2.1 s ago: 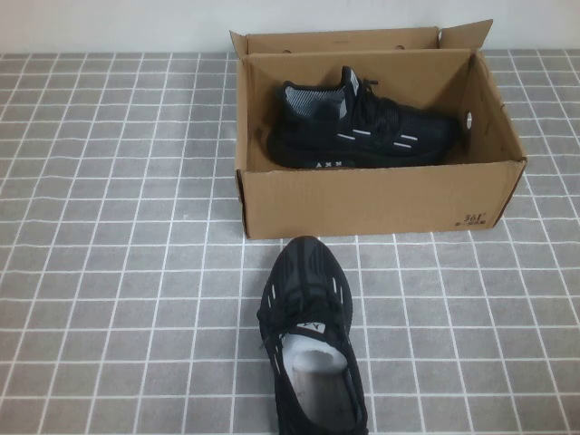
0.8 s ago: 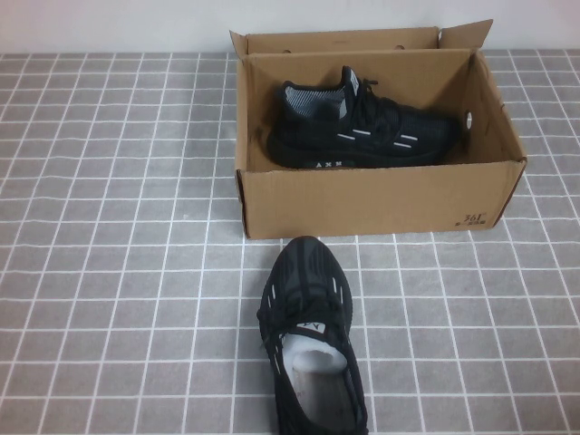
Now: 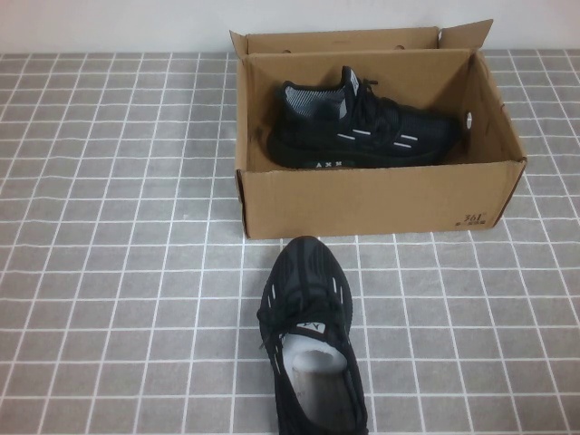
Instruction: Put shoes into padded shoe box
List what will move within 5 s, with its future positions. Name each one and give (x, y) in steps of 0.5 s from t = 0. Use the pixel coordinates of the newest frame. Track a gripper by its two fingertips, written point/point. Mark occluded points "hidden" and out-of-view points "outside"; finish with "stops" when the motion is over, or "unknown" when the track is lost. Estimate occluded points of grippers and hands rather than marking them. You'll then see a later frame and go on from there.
black knit sneaker: (312, 339) (312, 339) (312, 339) (312, 339) (312, 339) (312, 339) (312, 339) (312, 339) (312, 339) (317, 338) (342, 331)
robot's left gripper: outside outside outside outside (67, 159)/(67, 159) (220, 210)/(220, 210) (267, 282)/(267, 282) (294, 295)/(305, 327) (311, 315)/(324, 360) (318, 322)/(326, 348) (322, 321)/(323, 324)

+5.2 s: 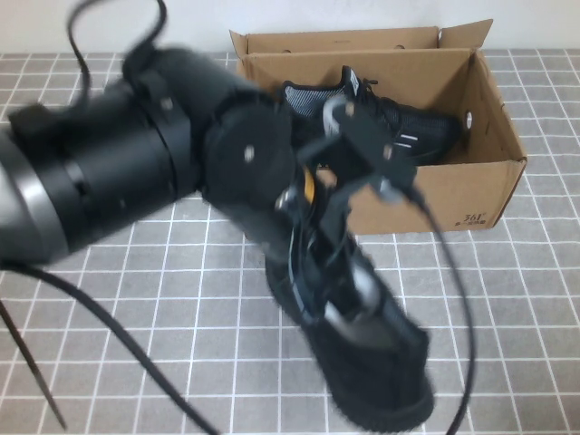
black knit sneaker: (352, 328) (425, 206) (425, 166) (407, 146) (389, 126) (385, 121) (386, 116) (388, 107) (379, 117) (375, 126) (396, 132)
robot's left gripper: (343, 272)/(344, 274) (390, 121)/(393, 122) (381, 41)/(384, 42) (365, 15)/(367, 14) (374, 56)/(376, 55) (380, 76)/(382, 76) (382, 64)/(384, 63) (387, 44)/(389, 44) (381, 56)/(383, 56) (388, 97)/(390, 96) (419, 95)/(421, 95)

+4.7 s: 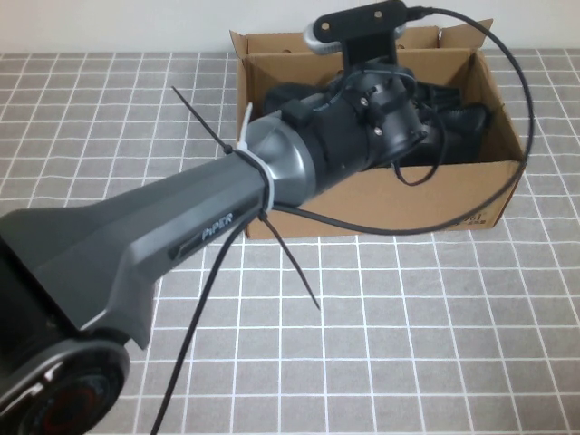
black knit sneaker: (381, 129) (406, 134) (390, 147) (388, 148) (379, 155) stops
robot's left gripper: (402, 105)/(404, 104) (407, 96)/(409, 95) (400, 122)/(402, 122) (399, 123)/(401, 123) (358, 105)/(407, 107) (284, 28)/(286, 29) outside (76, 41)/(76, 41) outside outside outside

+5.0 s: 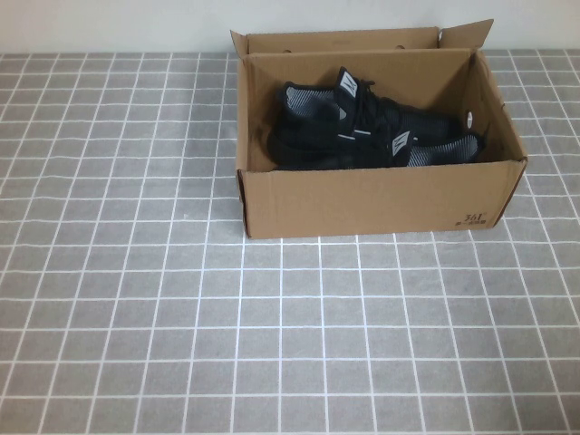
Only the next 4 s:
robot's left gripper: outside outside (86, 300)/(86, 300) (37, 378)/(37, 378) outside outside outside outside outside

